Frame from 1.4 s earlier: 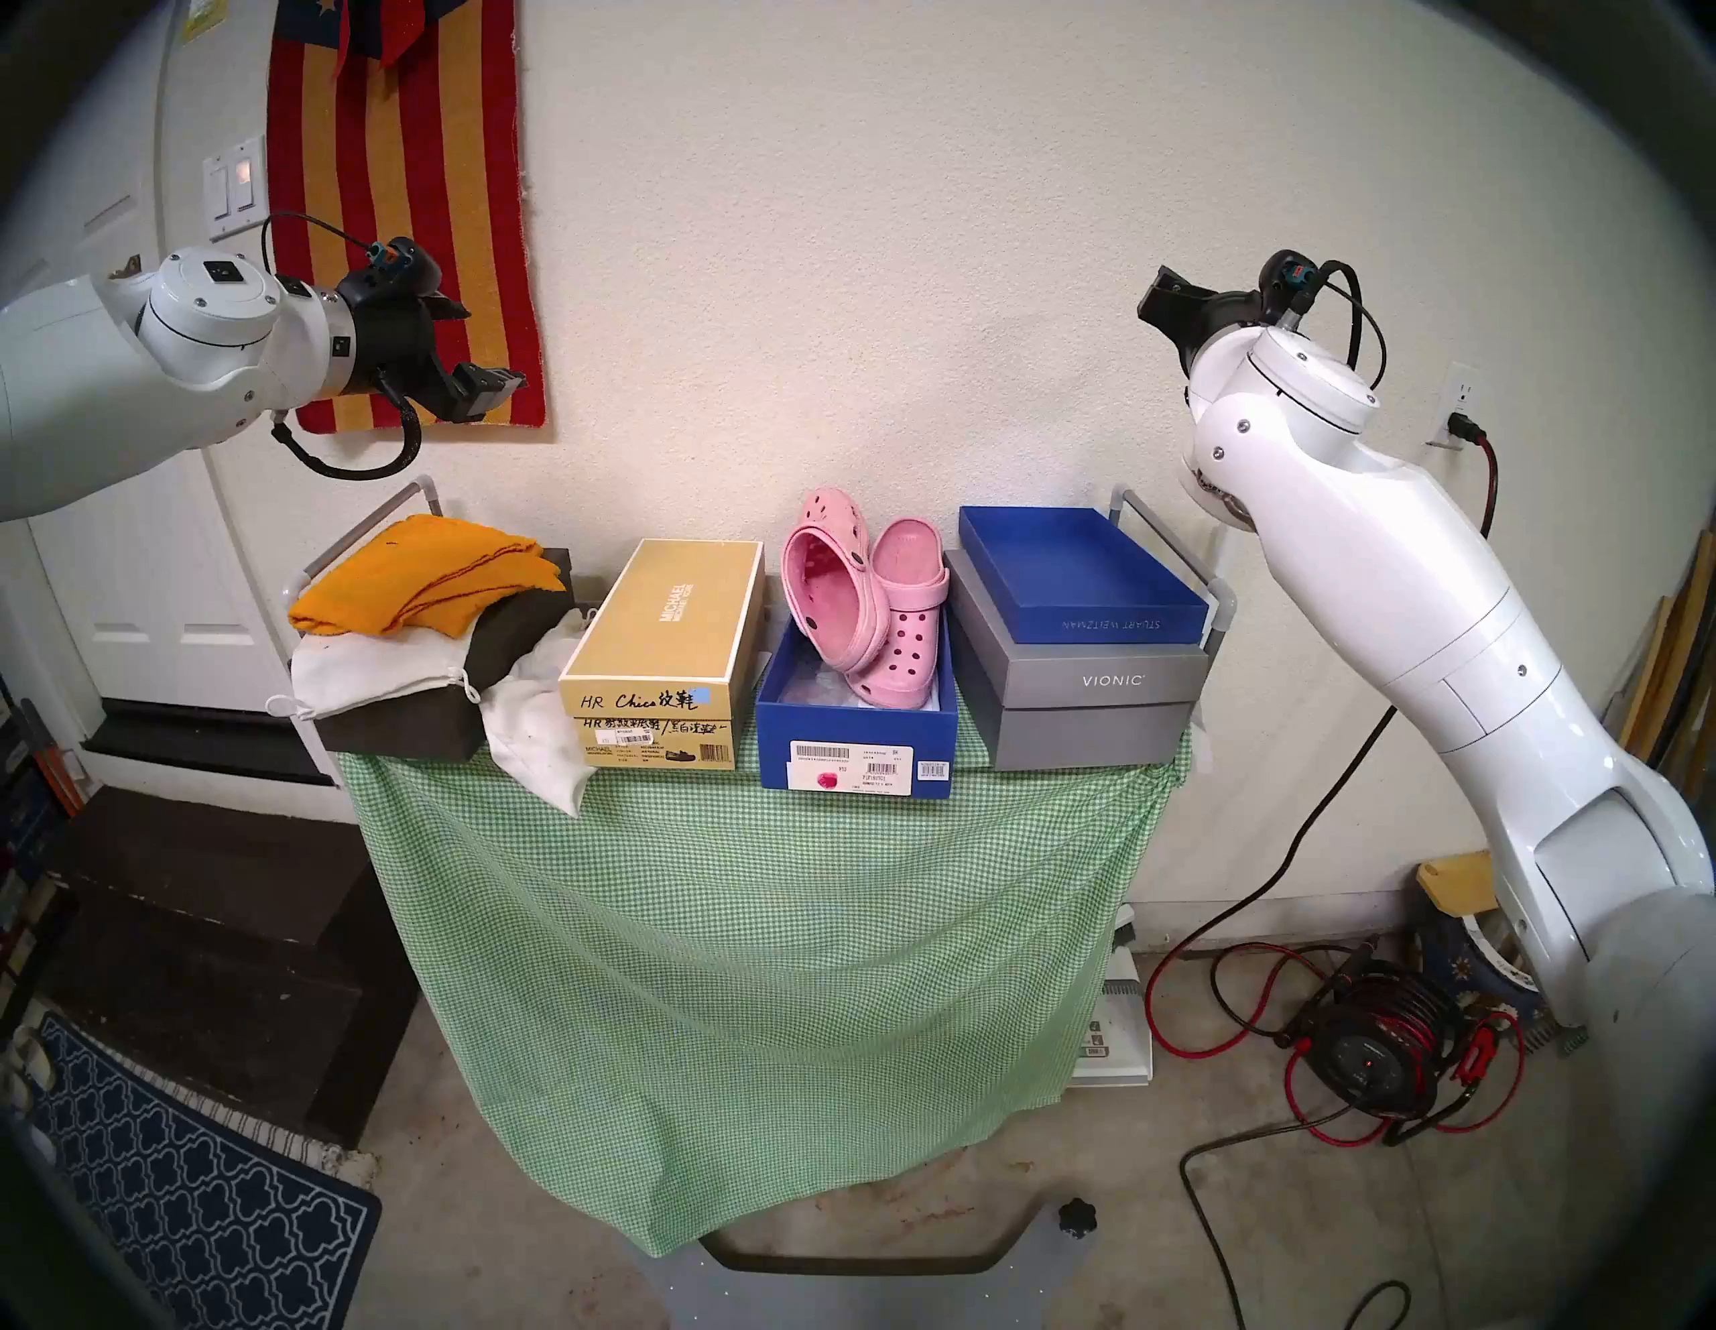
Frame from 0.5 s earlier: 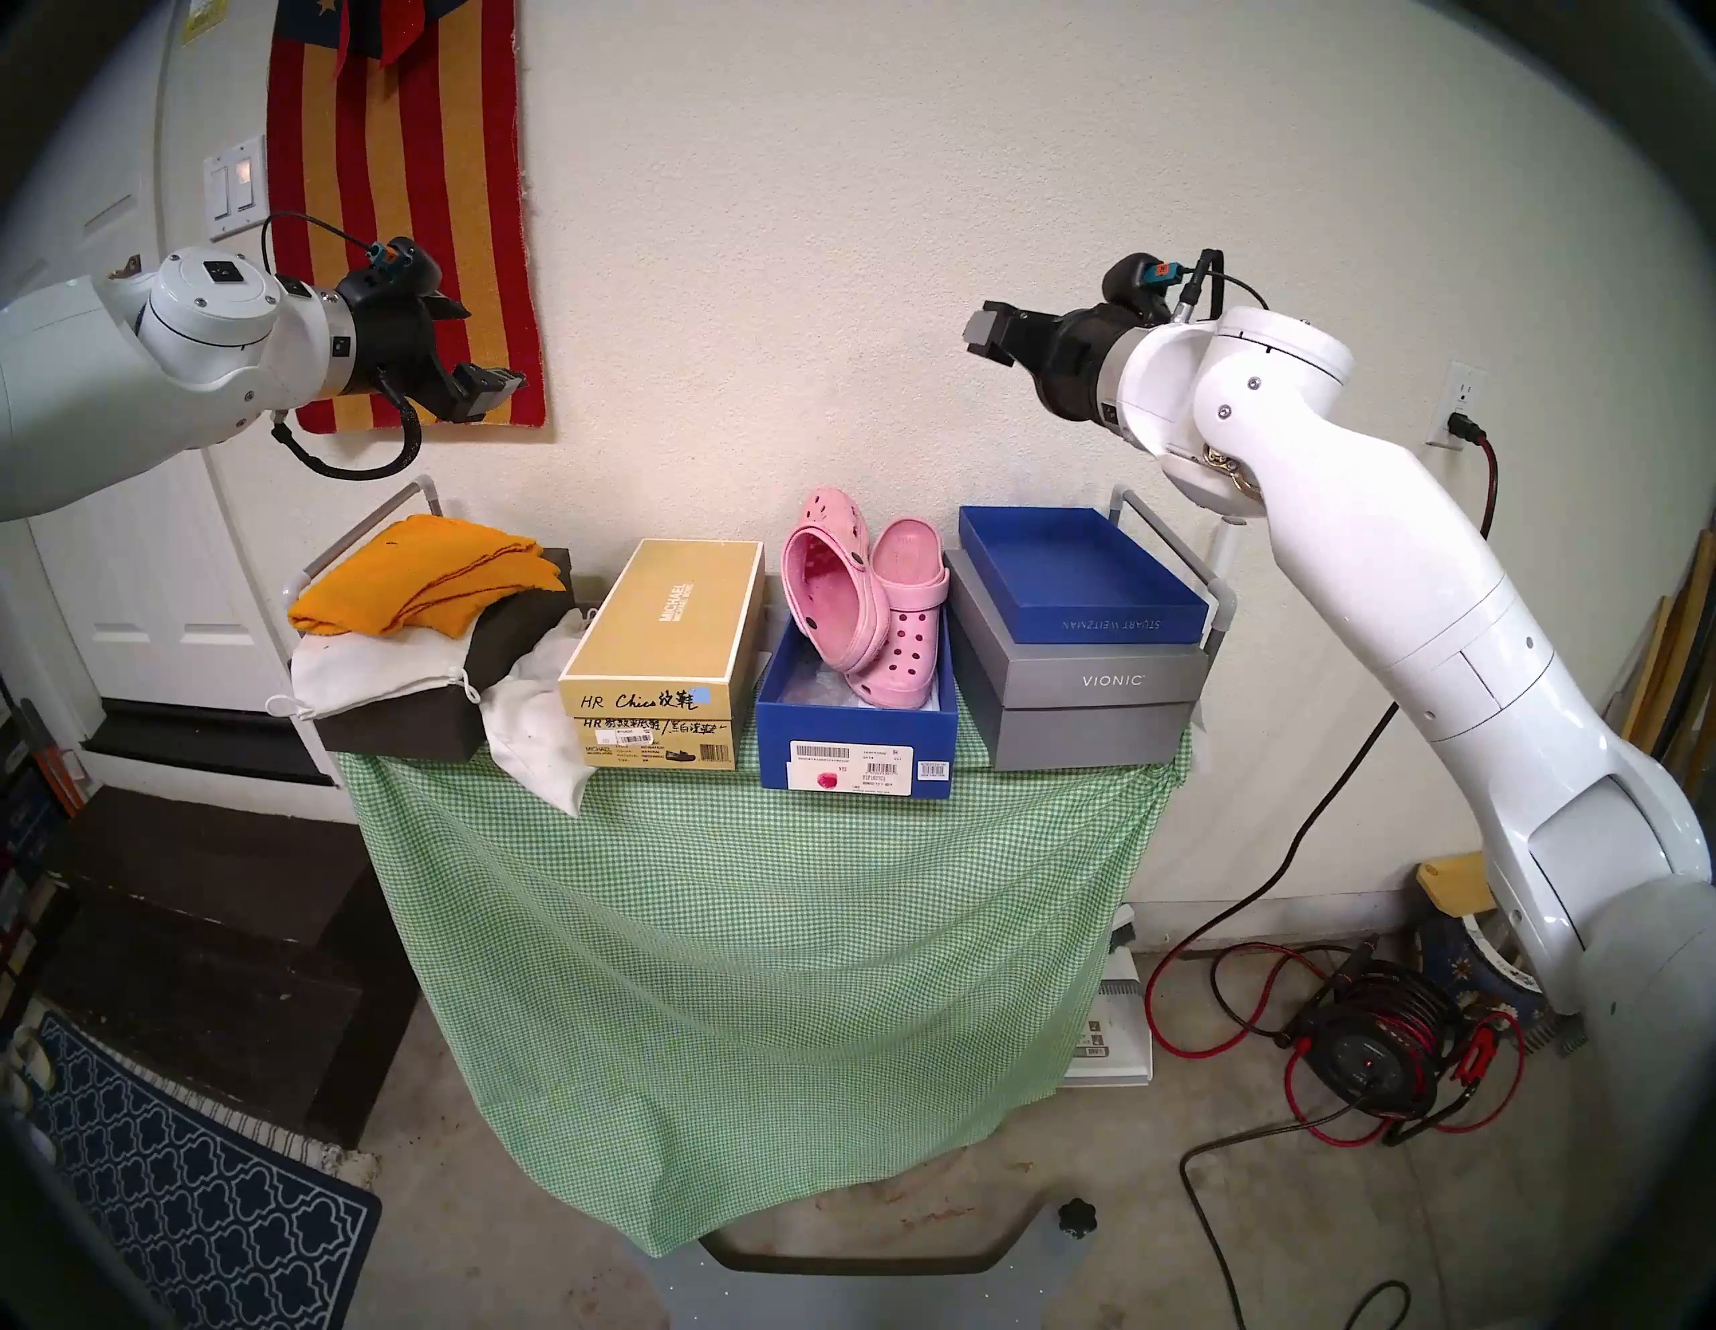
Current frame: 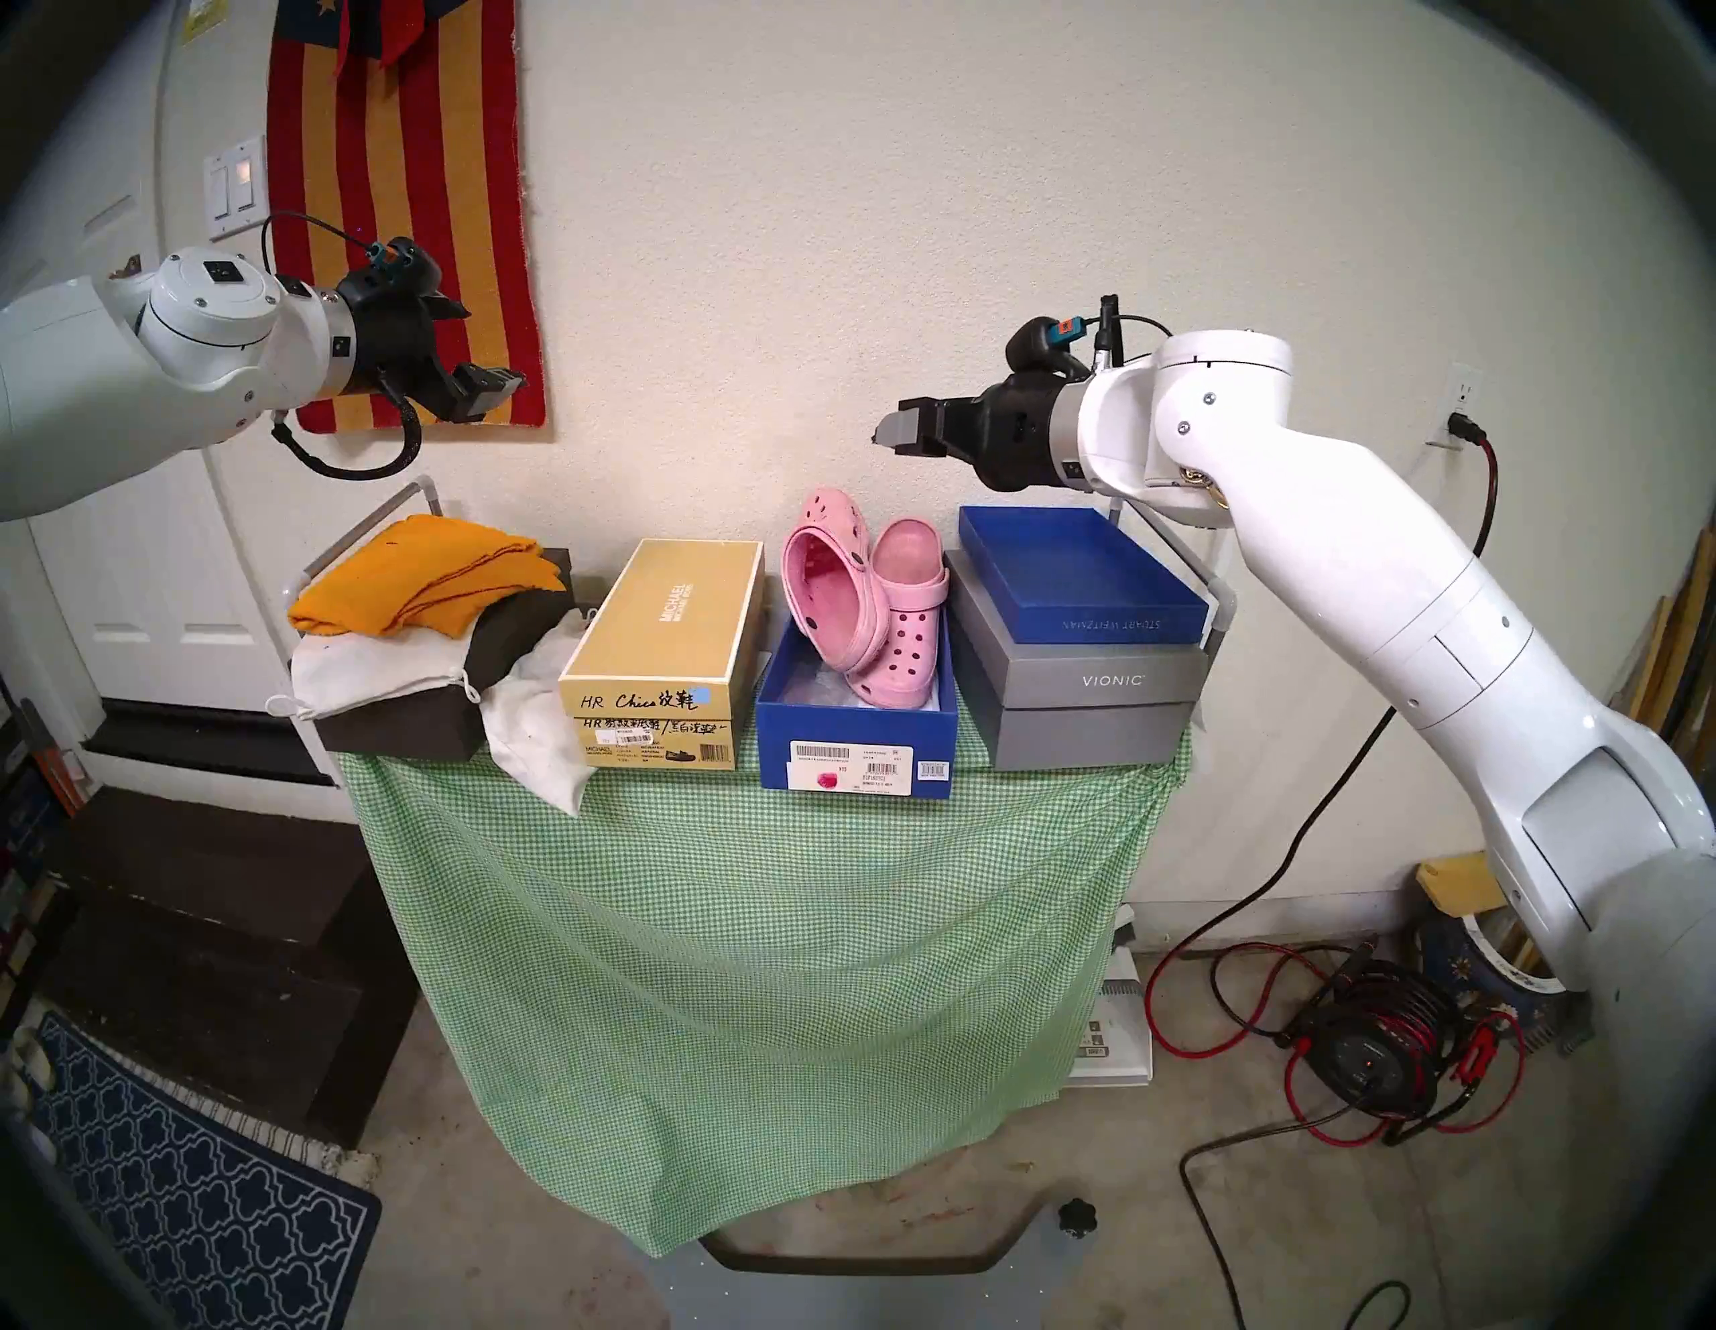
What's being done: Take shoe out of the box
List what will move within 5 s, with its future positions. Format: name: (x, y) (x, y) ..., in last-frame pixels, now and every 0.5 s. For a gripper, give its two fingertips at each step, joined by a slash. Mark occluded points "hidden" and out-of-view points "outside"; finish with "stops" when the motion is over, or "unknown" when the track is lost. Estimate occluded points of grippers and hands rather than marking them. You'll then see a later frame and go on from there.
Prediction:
pink clog shoe: (834, 582) (834, 582) (834, 582) (834, 582) (834, 582) (834, 582) (826, 576) (827, 573) (825, 570) (850, 526) (876, 481)
robot's right gripper: (938, 455)/(872, 444) (903, 447)/(830, 464) (847, 511)/(776, 552) (829, 524)/(762, 573) (848, 545)/(788, 598) (860, 550)/(804, 599) (837, 547)/(785, 597) (829, 540)/(796, 573) (817, 547)/(811, 552) (817, 524)/(812, 528) (865, 412)/(861, 415)

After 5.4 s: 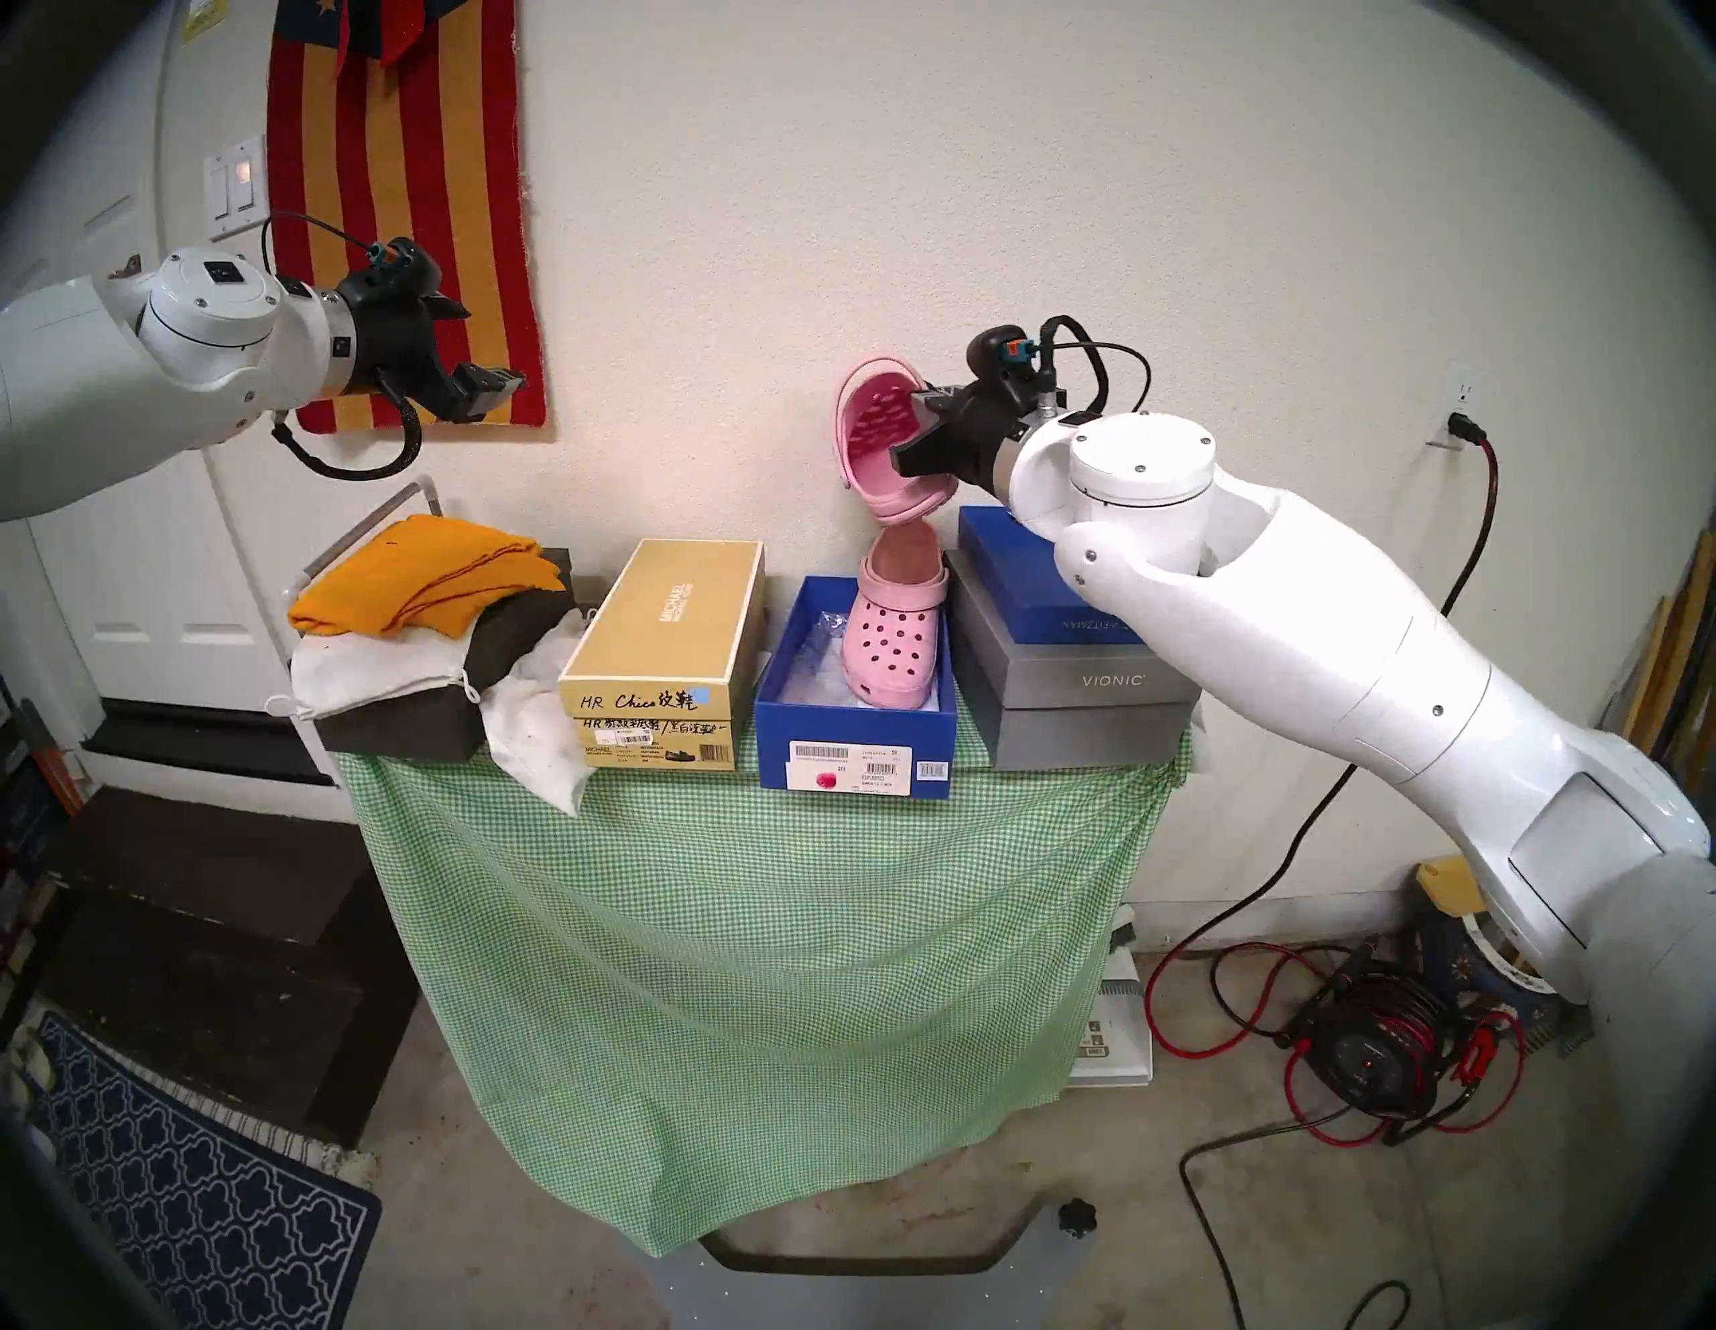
pink clog shoe: (896, 445) (965, 469) (1022, 477) (1056, 491) (1079, 518) (1097, 539) stops
robot's left gripper: (459, 311)/(516, 373) (459, 311)/(516, 373) (459, 311)/(516, 373) (459, 311)/(516, 373) (459, 311)/(516, 373) (459, 311)/(516, 373) (459, 311)/(516, 373) (459, 311)/(516, 373) (466, 307)/(520, 373) (499, 117)/(553, 185) (652, 43)/(699, 120)
robot's right gripper: (918, 398)/(913, 399) (996, 424)/(993, 425) (1053, 435)/(1050, 436) (1088, 452)/(1085, 453) (1110, 483)/(1107, 483) (1160, 464)/(1119, 463) (1161, 420)/(1084, 424) (1044, 442)/(972, 460) (1091, 348)/(1012, 358) (1107, 355)/(1027, 363) (1139, 380)/(1061, 387)

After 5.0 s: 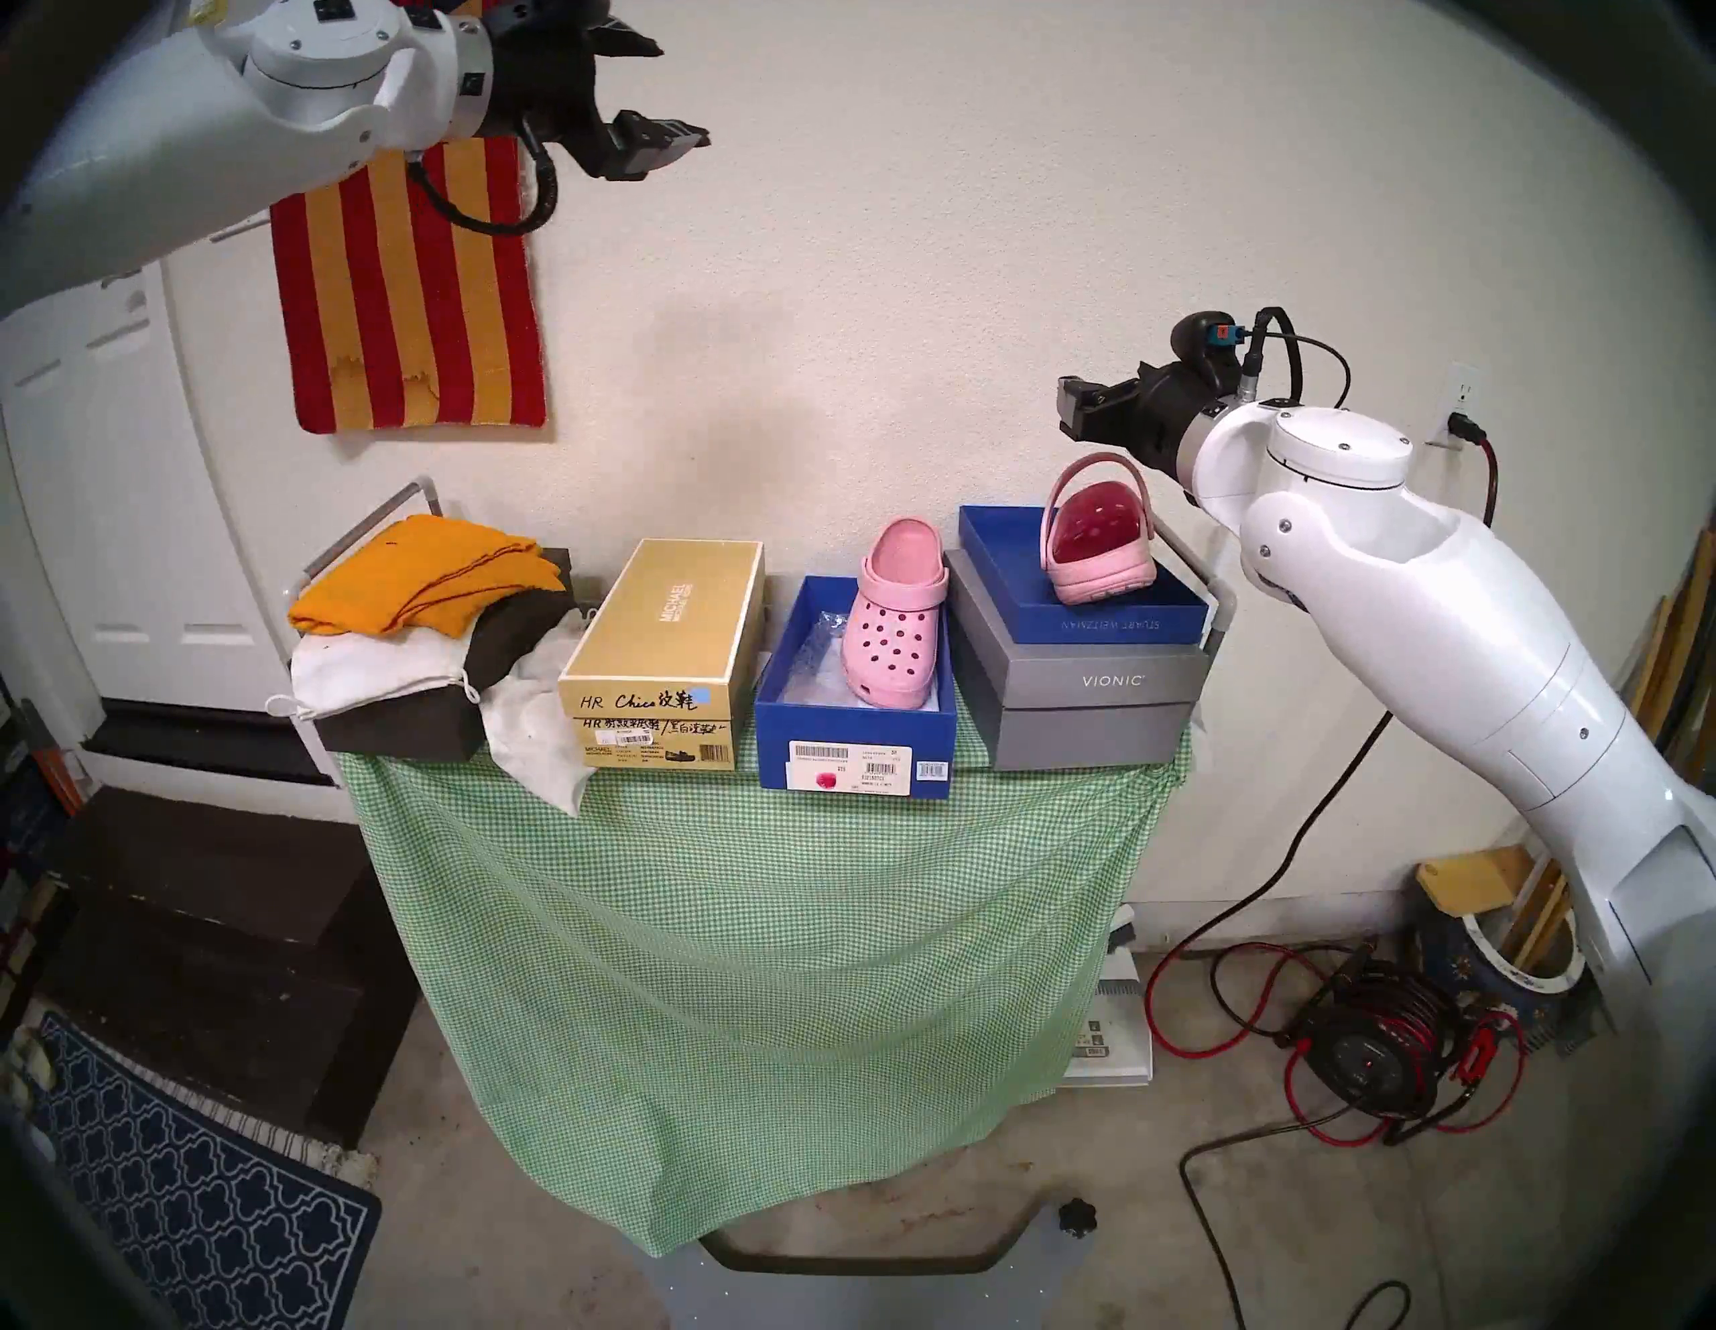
robot's left gripper: (652, 43)/(699, 120) (781, 88)/(816, 176) (845, 165)/(864, 254) (856, 230)/(864, 315) (882, 288)/(881, 369) (922, 339)/(912, 417) (947, 379)/(930, 453) (925, 417)/(901, 489) (910, 440)/(879, 509) (888, 453)/(854, 517) (887, 528)/(852, 587)
robot's right gripper: (1139, 380)/(1061, 387) (1159, 392)/(1081, 397) (1176, 398)/(1098, 400) (1189, 398)/(1112, 396) (1194, 398)/(1117, 393) stops

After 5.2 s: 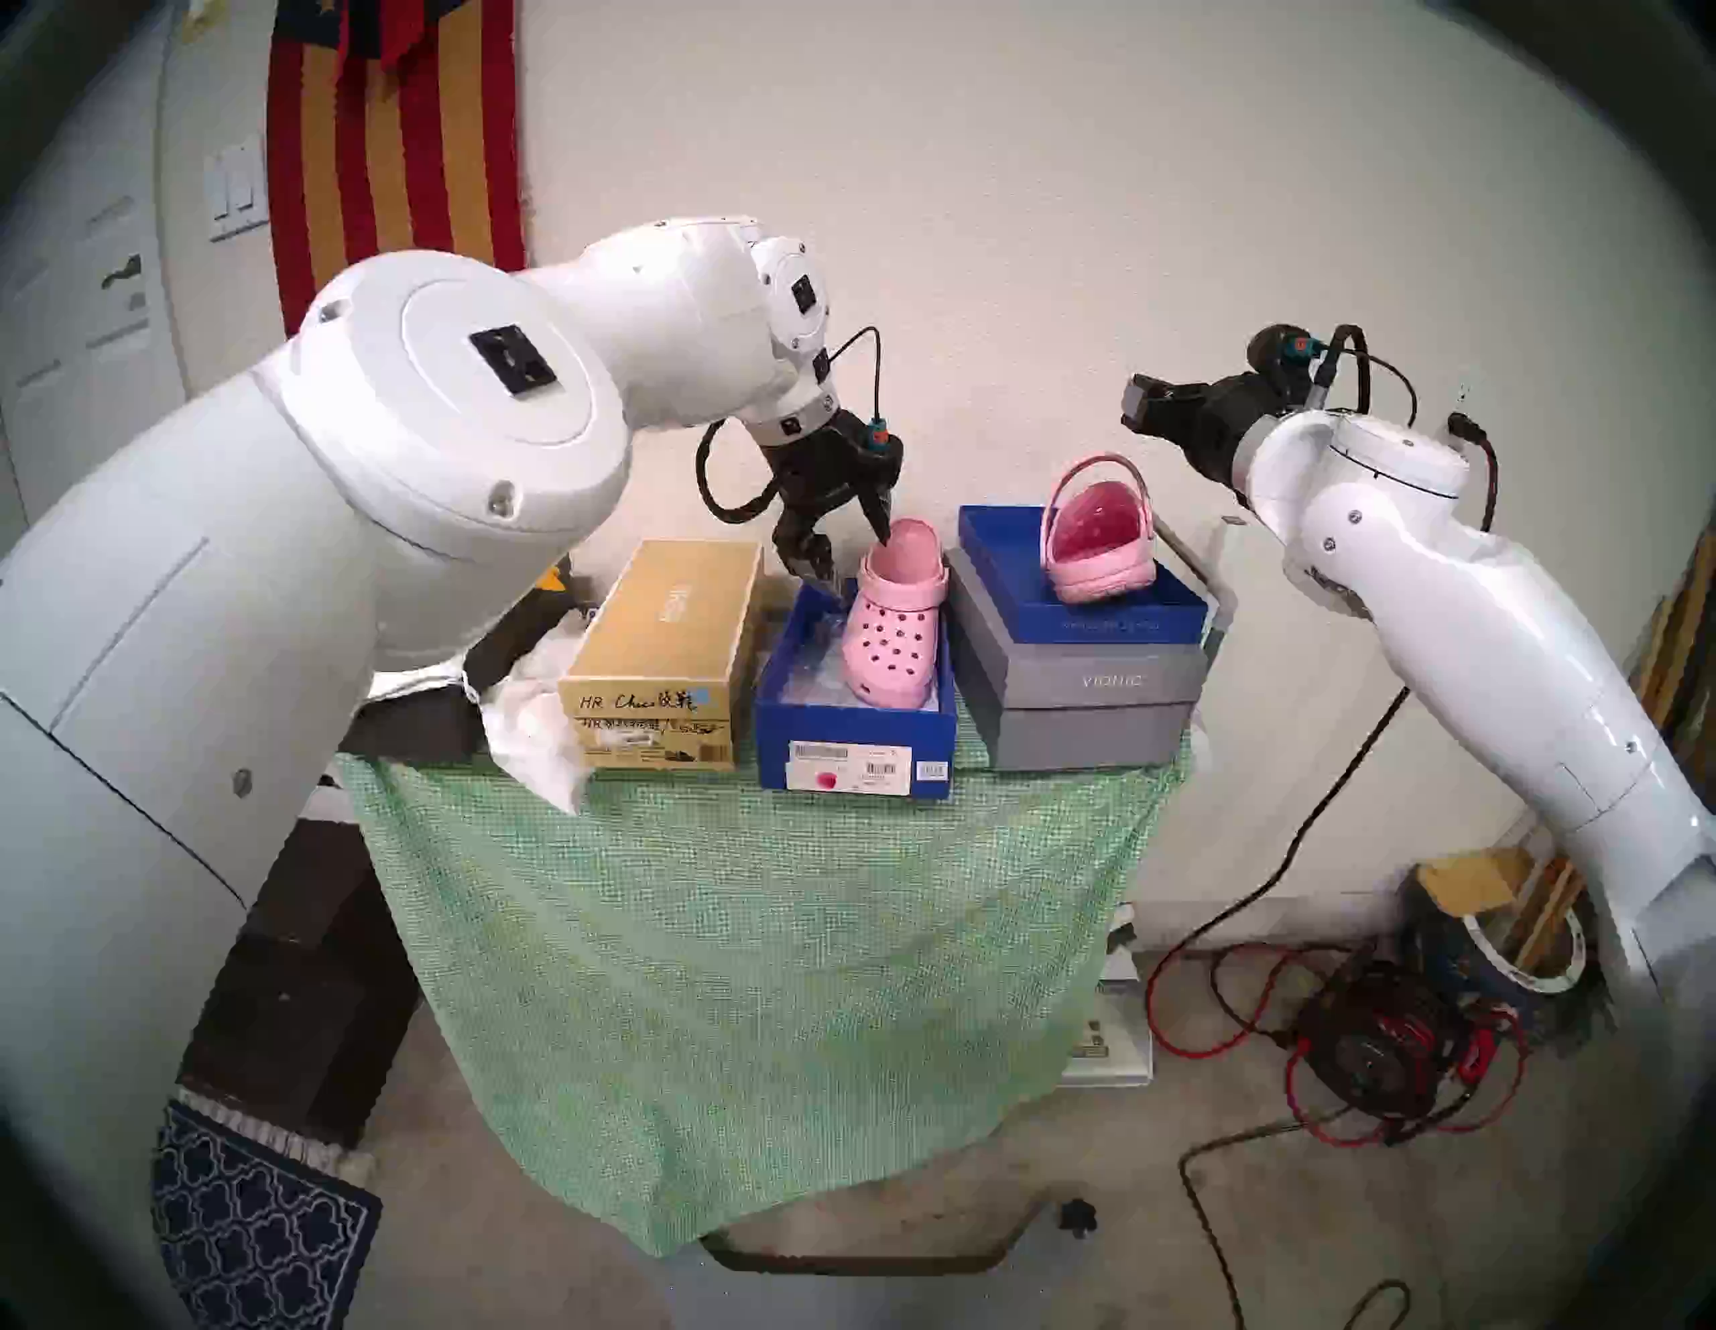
pink clog shoe: (896, 617) (896, 617) (896, 617) (896, 617) (895, 617) (883, 611) (850, 580) (823, 544) (796, 509) (712, 501) (619, 542)
robot's left gripper: (882, 539)/(847, 597) (881, 560)/(846, 616) (894, 556)/(859, 612) (906, 570)/(870, 626) (901, 588)/(865, 643) (875, 604)/(870, 612) (830, 566)/(825, 572) (790, 527)/(784, 532) (784, 486)/(777, 491) (687, 479)/(680, 484) (588, 530)/(581, 535)

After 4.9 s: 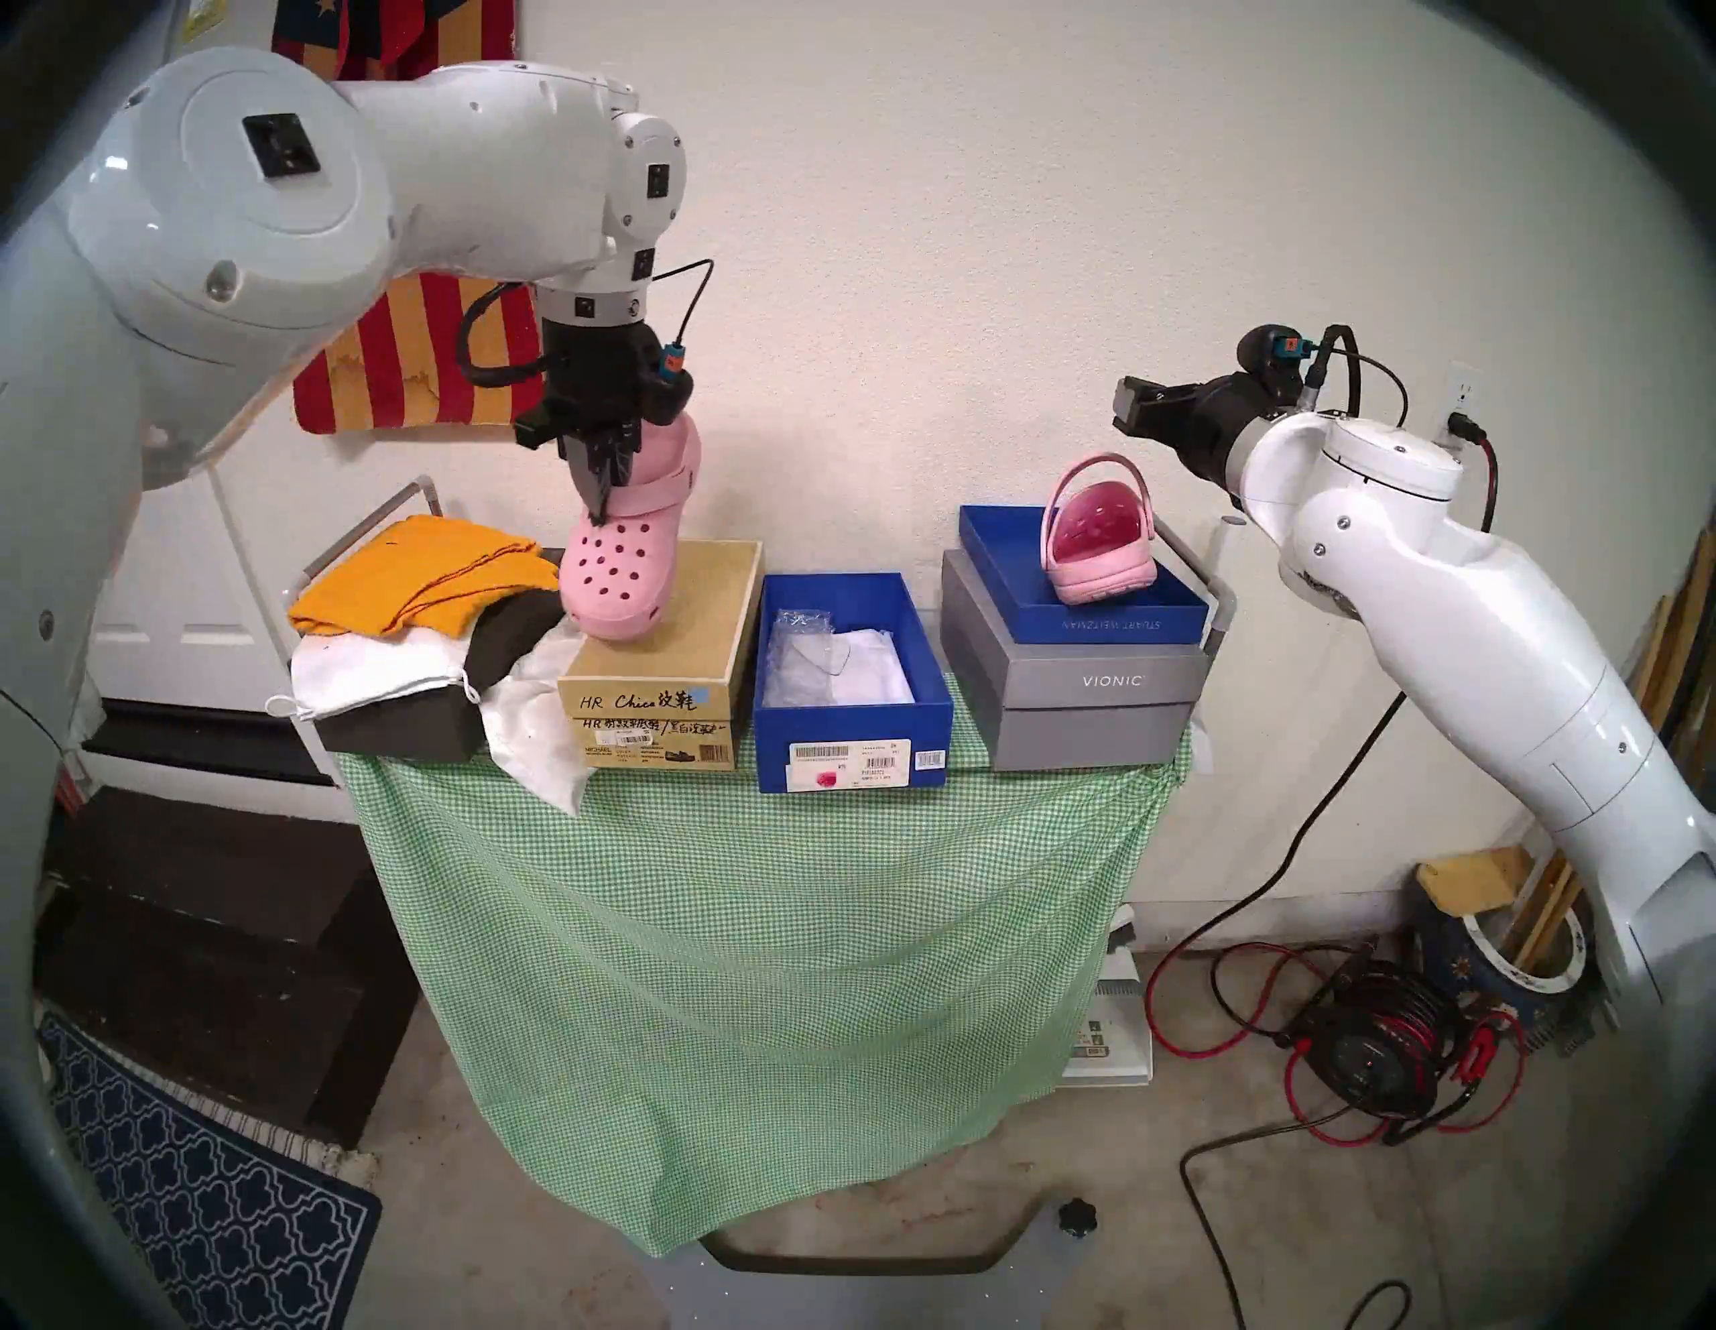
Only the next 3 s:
pink clog shoe: (630, 528) (574, 598) (574, 614) stops
robot's left gripper: (612, 504)/(605, 509) (548, 578)/(540, 583) (587, 583)/(527, 622) (579, 528)/(522, 572) (605, 419)/(570, 475) (559, 302)/(550, 365) (580, 392)/(563, 443)

